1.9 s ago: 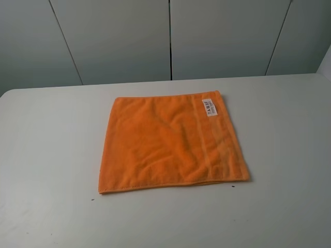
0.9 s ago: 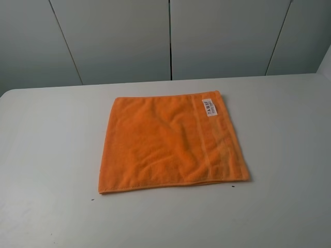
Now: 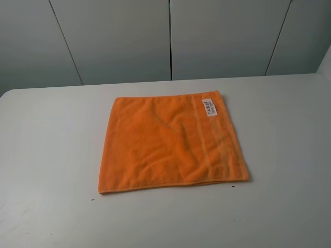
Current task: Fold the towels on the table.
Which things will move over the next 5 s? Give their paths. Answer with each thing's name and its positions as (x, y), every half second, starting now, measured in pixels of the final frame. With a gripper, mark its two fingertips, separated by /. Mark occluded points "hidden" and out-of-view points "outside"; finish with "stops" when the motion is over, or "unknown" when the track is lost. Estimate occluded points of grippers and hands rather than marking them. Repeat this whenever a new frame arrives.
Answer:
left gripper: outside outside outside (105, 168)/(103, 141) (111, 180)/(114, 151) (113, 182)/(115, 153) (115, 183)/(117, 153) (119, 186)/(118, 157) (119, 191)/(118, 161) (119, 198)/(120, 166) (122, 202)/(122, 169)
right gripper: outside outside outside (227, 154)/(234, 112) (239, 184)/(232, 144) (240, 200)/(227, 162) (240, 200)/(226, 164) (237, 199)/(225, 164) (234, 197)/(222, 162) (230, 196)/(220, 161) (229, 196)/(220, 161)

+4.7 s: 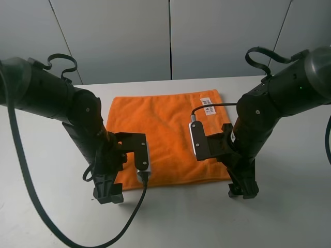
orange towel: (170, 139) (170, 139) (170, 139) (170, 139) (170, 139) (170, 139) (169, 144) (168, 141) (165, 133) (162, 126) (160, 118)
left gripper: (122, 202)/(122, 169) (123, 202)/(123, 169) (124, 202)/(124, 168) (124, 202)/(124, 168) (124, 202)/(124, 168) (124, 202)/(124, 168) (124, 182)/(124, 177) (120, 177)/(120, 172) (110, 160)/(110, 155) (104, 136)/(105, 131) (103, 112)/(102, 108)
right gripper: (230, 196)/(220, 161) (229, 196)/(219, 161) (230, 196)/(220, 161) (235, 198)/(223, 163) (237, 198)/(224, 164) (237, 198)/(224, 164) (228, 173)/(226, 168) (228, 168)/(226, 163) (228, 156)/(226, 152) (224, 132)/(223, 127) (218, 108)/(217, 104)

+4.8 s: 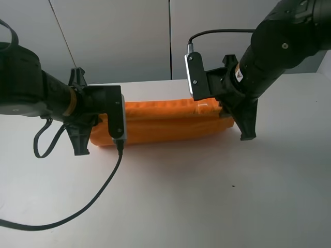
orange towel: (161, 122) (160, 112) (161, 110) (162, 111) (162, 112) (161, 113) (151, 113) (142, 113) stops
left gripper: (102, 122)/(102, 118) (103, 101)/(103, 97) (111, 94)/(110, 91) (117, 94)/(116, 90) (119, 98)/(118, 94) (119, 100)/(118, 96) (112, 106)/(109, 95) (103, 111)/(97, 95) (96, 112)/(81, 102) (88, 114)/(64, 109) (88, 115)/(60, 113)
right gripper: (220, 116)/(219, 111) (215, 100)/(215, 96) (213, 98)/(213, 93) (212, 98)/(212, 94) (211, 101)/(211, 97) (211, 102)/(210, 99) (219, 112)/(217, 99) (222, 119)/(221, 100) (208, 115)/(219, 102) (194, 111)/(217, 104) (184, 109)/(213, 108)

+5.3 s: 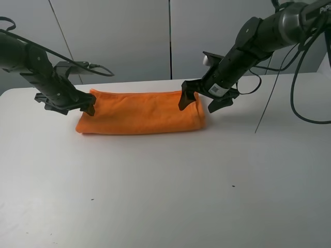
orange towel: (141, 112) (141, 112) (141, 112) (141, 112) (141, 112) (140, 113) (139, 114) (137, 112) (131, 109) (123, 108) (116, 110)
left gripper: (93, 115)/(65, 114) (95, 122)/(70, 123) stops
right gripper: (180, 110)/(210, 112) (177, 107)/(207, 113) (178, 105)/(207, 110) (183, 108)/(210, 114) (175, 105)/(202, 114) (165, 109)/(192, 116) (175, 115)/(184, 116) (175, 109)/(179, 109) (159, 98)/(163, 99) (140, 88)/(144, 90) (119, 93)/(123, 95)

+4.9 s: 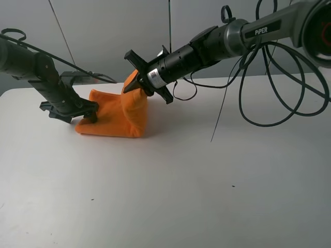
orange towel: (117, 110) (112, 112) (110, 114) stops
left gripper: (95, 122)/(70, 123) (95, 122)/(70, 123) (95, 122)/(70, 123) (95, 122)/(70, 123) (95, 122)/(70, 123) (90, 115)/(63, 115) (70, 85)/(39, 84) (52, 43)/(16, 42) (46, 28)/(9, 27) (31, 19)/(1, 18) outside
right gripper: (124, 92)/(128, 95) (110, 94)/(114, 97) (104, 98)/(108, 101) (106, 99)/(110, 102) (107, 101)/(111, 104) (107, 102)/(110, 105) (107, 102)/(110, 105) (91, 86)/(106, 103) (66, 84)/(87, 106) (84, 75)/(110, 91) (165, 57)/(204, 53)

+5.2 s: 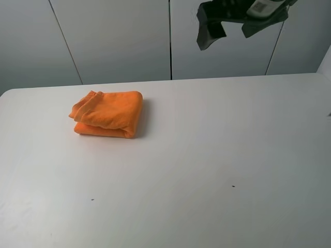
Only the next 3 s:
right gripper: (201, 50)/(246, 37) (302, 82)/(330, 78) outside outside outside outside outside

